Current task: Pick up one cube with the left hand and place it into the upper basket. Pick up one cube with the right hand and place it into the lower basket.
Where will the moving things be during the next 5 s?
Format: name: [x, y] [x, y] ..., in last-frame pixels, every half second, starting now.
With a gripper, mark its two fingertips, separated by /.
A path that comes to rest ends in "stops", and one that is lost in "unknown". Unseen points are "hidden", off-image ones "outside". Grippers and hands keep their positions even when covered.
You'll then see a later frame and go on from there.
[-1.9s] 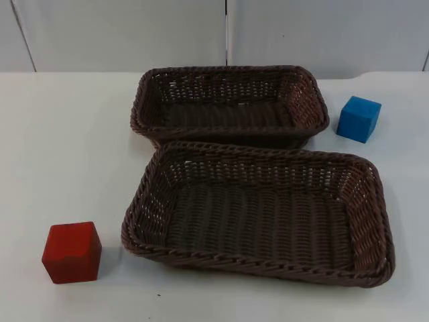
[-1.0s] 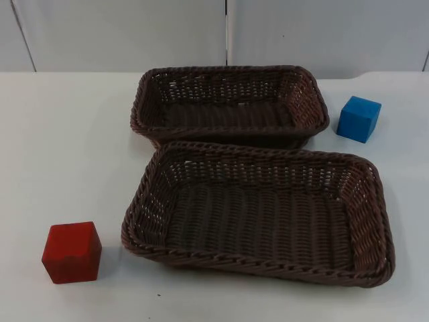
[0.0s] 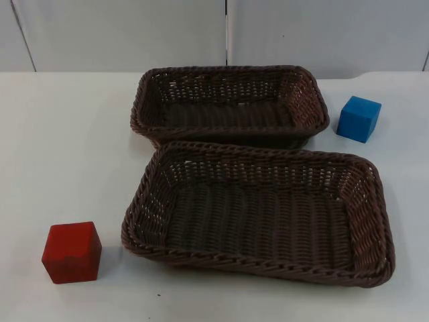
robot's left gripper: outside outside/[29, 135] outside/[71, 150] [6, 200]/[78, 195] [8, 225]/[79, 219] [8, 250]/[78, 245] [12, 254]/[81, 247] [17, 240]/[86, 236] [16, 269]/[85, 266] [15, 263]/[83, 260] [31, 252]/[98, 252]

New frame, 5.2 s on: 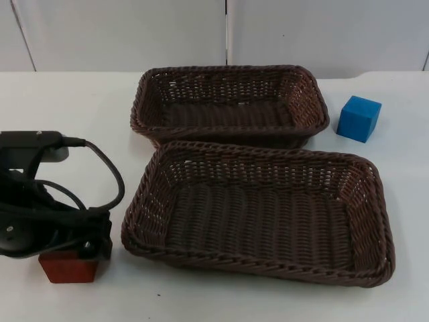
red cube: [70, 252] [70, 237] [70, 222] [64, 177] [48, 88] [48, 91] [47, 89] [90, 73] [133, 57] [170, 63] [206, 79]
robot's left gripper: [31, 252]/[98, 252] [32, 269]/[98, 270] [51, 269]/[88, 269] [52, 173]/[90, 172] [24, 95]/[66, 93] [24, 97]/[66, 95] [23, 95]/[65, 93] [48, 56]/[88, 53] [125, 59]/[157, 57] [193, 61]/[220, 62] [210, 73]/[235, 75]

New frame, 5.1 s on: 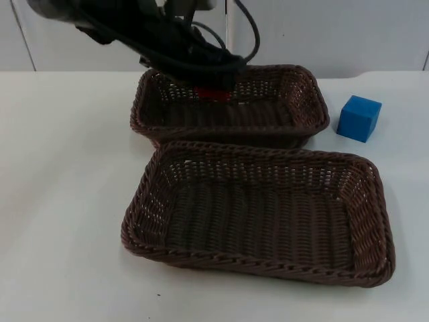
red cube: [214, 82] [214, 107] [216, 110] stops
robot's left gripper: [209, 82]/[233, 84] [208, 106]/[232, 108] [209, 109]/[233, 111] [205, 109]/[247, 108] [210, 36]/[258, 32] outside outside outside outside outside outside

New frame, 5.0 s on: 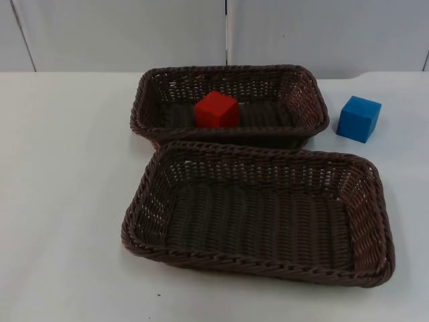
robot's right gripper: outside outside outside outside outside outside outside outside [385, 120]/[418, 99] [357, 129]/[386, 107] [346, 134]/[371, 117]

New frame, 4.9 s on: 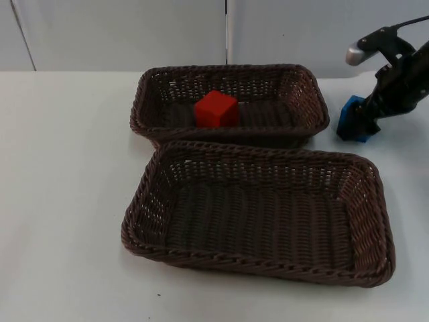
blue cube: [359, 119] [357, 118] [388, 44] [422, 23] [428, 3] hidden hidden hidden [332, 54] [305, 97] [283, 142]
robot's right gripper: [345, 134]/[373, 115] [350, 129]/[366, 119] [383, 52]/[405, 45] [420, 30]/outside outside outside outside [391, 39]/[421, 31] [312, 66]/[339, 50] [294, 109]/[319, 91] [271, 157]/[295, 139]

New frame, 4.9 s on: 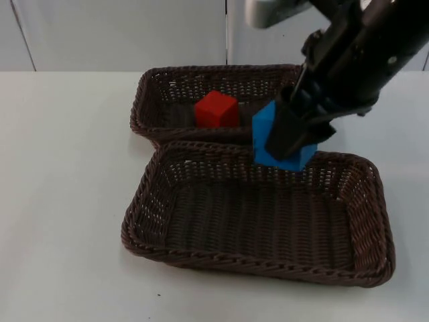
blue cube: [286, 135] [268, 170] [261, 193] [263, 199] [266, 205] [267, 208] stops
robot's right gripper: [275, 151]/[298, 133] [258, 186]/[281, 168] [252, 205]/[274, 187] [253, 224]/[280, 202] [251, 138]/[289, 113] [275, 26]/[320, 4] outside outside outside outside outside

